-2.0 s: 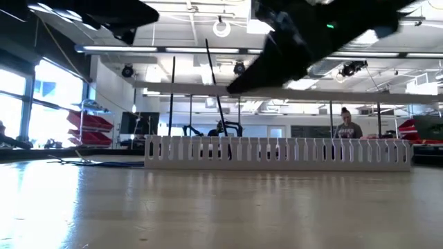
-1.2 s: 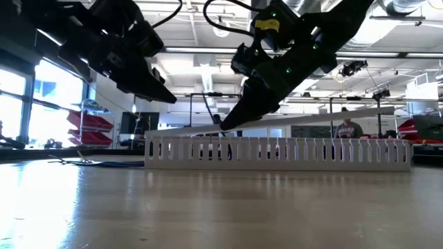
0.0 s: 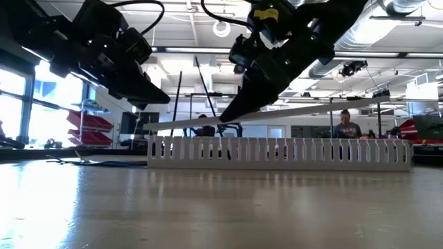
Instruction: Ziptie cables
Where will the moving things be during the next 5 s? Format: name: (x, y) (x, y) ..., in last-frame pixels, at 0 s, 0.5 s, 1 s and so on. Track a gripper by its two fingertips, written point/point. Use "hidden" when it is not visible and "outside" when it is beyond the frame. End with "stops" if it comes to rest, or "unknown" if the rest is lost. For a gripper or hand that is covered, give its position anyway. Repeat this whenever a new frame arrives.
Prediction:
gray slotted cable duct: (278, 154) (280, 154) (280, 154) (280, 154) (280, 154) (281, 154) (282, 154) (282, 154) (282, 154) (282, 154) (290, 155)
long gray duct cover: (267, 115) (269, 122) (273, 118) (272, 119) (271, 121) (272, 121) (273, 122) (276, 121) (283, 112) (291, 104) (288, 97)
black zip tie: (174, 116) (176, 116) (176, 124) (178, 121) (179, 118) (181, 119) (183, 120) (184, 122) (183, 131) (182, 120) (178, 105)
black zip tie: (213, 110) (214, 113) (224, 136) (219, 123) (215, 113) (216, 114) (217, 115) (219, 117) (225, 120) (227, 116) (234, 109)
robot's left gripper: (170, 101)/(170, 101) (173, 117)/(173, 117) (177, 111)/(177, 111) (175, 122)/(175, 122) (173, 132)/(173, 132) (179, 118)/(179, 118) (173, 129)/(173, 129) (177, 129)/(177, 129) (167, 134)/(166, 134) (173, 159)/(170, 160) (173, 169)/(172, 169)
robot's right gripper: (222, 120)/(221, 122) (225, 129)/(224, 130) (224, 123)/(225, 126) (226, 127)/(226, 130) (226, 126)/(226, 131) (226, 118)/(227, 121) (227, 127)/(227, 131) (227, 127)/(227, 131) (233, 120)/(234, 122) (246, 109)/(245, 112) (239, 105)/(238, 110)

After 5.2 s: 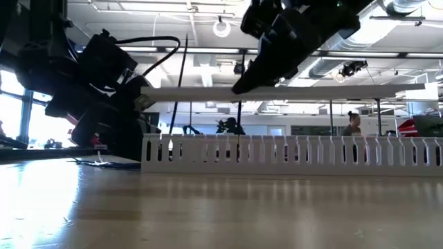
long gray duct cover: (284, 93) (289, 104) (292, 122) (294, 129) (294, 130) (296, 133) (299, 129) (298, 118) (297, 118) (297, 121) (297, 124)
black zip tie: (176, 101) (172, 123) (170, 136) (174, 111) (177, 115) (175, 111) (178, 89) (183, 90) (184, 88) stops
black zip tie: (239, 107) (238, 111) (239, 144) (239, 147) (239, 147) (238, 147) (240, 146) (244, 142) (244, 142) (255, 137) (267, 132)
robot's left gripper: (170, 171)/(170, 171) (169, 169)/(163, 168) (151, 144)/(143, 142) (150, 86)/(142, 81) (162, 109)/(158, 107) (166, 117)/(162, 115) (168, 134)/(164, 133) (171, 134)/(167, 133) (169, 140)/(167, 139) (167, 148)/(165, 148) (166, 148)/(164, 148)
robot's right gripper: (234, 93)/(231, 99) (227, 104)/(227, 111) (230, 125)/(230, 128) (232, 126)/(231, 129) (234, 129)/(231, 134) (233, 135)/(232, 139) (234, 131)/(233, 136) (231, 123)/(234, 131) (231, 122)/(235, 131) (223, 103)/(230, 125) outside/(274, 58)

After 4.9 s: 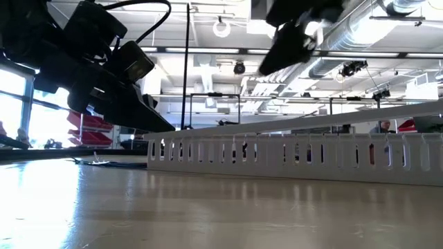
long gray duct cover: (297, 124) (297, 125) (290, 126) (288, 125) (288, 127) (290, 132) (290, 132) (291, 132) (293, 132) stops
black zip tie: (185, 86) (184, 85) (168, 80) (165, 80) (165, 80) (167, 80) (168, 80) (170, 80) (172, 80) (174, 80) (177, 81)
black zip tie: (267, 132) (269, 131) (248, 134) (246, 133) (244, 135) (236, 143) stops
robot's left gripper: (166, 148)/(164, 148) (163, 148)/(161, 148) (147, 148)/(144, 148) (145, 147)/(142, 147) (146, 146)/(143, 146) (146, 146)/(143, 146) (146, 146)/(143, 146) (146, 146)/(143, 145) (150, 137)/(147, 136) (180, 76)/(177, 74) (213, 97)/(211, 96)
robot's right gripper: (264, 32)/(259, 73) (430, 164)/(401, 171) (415, 161)/(406, 146) (343, 107)/(336, 103) (255, 101)/(254, 106) (269, 135)/(269, 136) (245, 115)/(246, 116) (248, 115)/(248, 116) (301, 129)/(300, 129) (337, 77)/(332, 83) (358, 135)/(327, 134)

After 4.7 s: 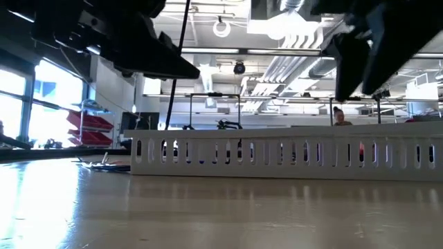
gray slotted cable duct: (298, 157) (298, 157) (299, 156) (300, 156) (300, 156) (299, 156) (295, 156) (294, 156) (301, 156) (303, 151) (305, 147)
long gray duct cover: (294, 131) (295, 133) (295, 134) (296, 134) (296, 134) (295, 135) (292, 136) (291, 136) (298, 135) (302, 131) (306, 127)
black zip tie: (174, 80) (179, 81) (183, 83) (214, 101) (228, 111) (227, 111) (216, 113) (193, 119) (192, 119) (183, 118) (174, 116)
bundle of blue and black cables: (171, 168) (171, 167) (171, 167) (171, 167) (171, 167) (171, 167) (169, 167) (169, 167) (172, 166) (173, 162) (173, 158)
robot's left gripper: (199, 75)/(196, 73) (219, 103)/(216, 103) (229, 85)/(227, 84) (289, 114)/(289, 114) (285, 132)/(285, 132) (283, 135)/(283, 135) (283, 133)/(283, 133) (214, 47)/(214, 47) (102, 142)/(102, 142) (143, 160)/(143, 160) (168, 159)/(168, 159)
robot's right gripper: (360, 95)/(338, 101) (355, 147)/(326, 142) (337, 153)/(323, 147) (345, 150)/(327, 146) (360, 52)/(350, 59) (390, 133)/(390, 133) (406, 140)/(406, 140) (412, 83)/(412, 83) outside outside outside

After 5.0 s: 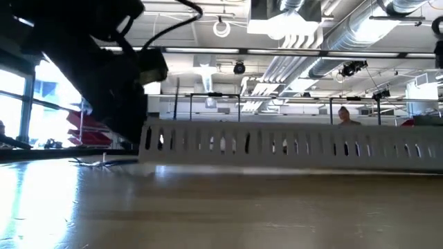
gray slotted cable duct: (305, 147) (304, 150) (303, 153) (302, 156) (295, 155) (262, 153) (244, 152) stops
long gray duct cover: (306, 127) (304, 131) (302, 134) (301, 137) (294, 137) (261, 139) (243, 140) stops
black zip tie: (247, 141) (246, 143) (244, 145) (243, 146) (238, 146) (215, 147) (203, 147) stops
bundle of blue and black cables: (173, 158) (173, 161) (172, 164) (172, 167) (169, 166) (152, 164) (143, 163) stops
robot's left gripper: (168, 159)/(168, 159) (145, 154)/(145, 154) (160, 168)/(160, 168) (149, 161)/(149, 161) (144, 91)/(144, 91) (138, 98)/(138, 98) (120, 70)/(120, 70) (103, 42)/(103, 42) (112, 57)/(112, 57) (113, 80)/(113, 80) (114, 85)/(114, 85)
robot's right gripper: outside outside (437, 141)/(437, 141) (431, 124)/(431, 124) (311, 111)/(311, 111) (248, 149)/(248, 149) (255, 98)/(255, 98) (342, 52)/(342, 52) (354, 44)/(354, 44) (339, 64)/(339, 64) (335, 90)/(335, 90)

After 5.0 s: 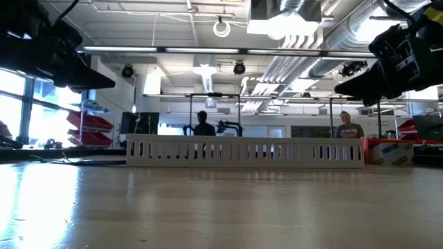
robot's left gripper: (114, 85)/(114, 85) (113, 82)/(113, 82) (107, 71)/(107, 71) (107, 73)/(107, 73) (108, 74)/(108, 74) (111, 64)/(111, 64) stops
robot's right gripper: (335, 90)/(335, 90) (336, 91)/(336, 91) (350, 49)/(350, 49) (350, 49)/(350, 49) (350, 53)/(350, 53) stops

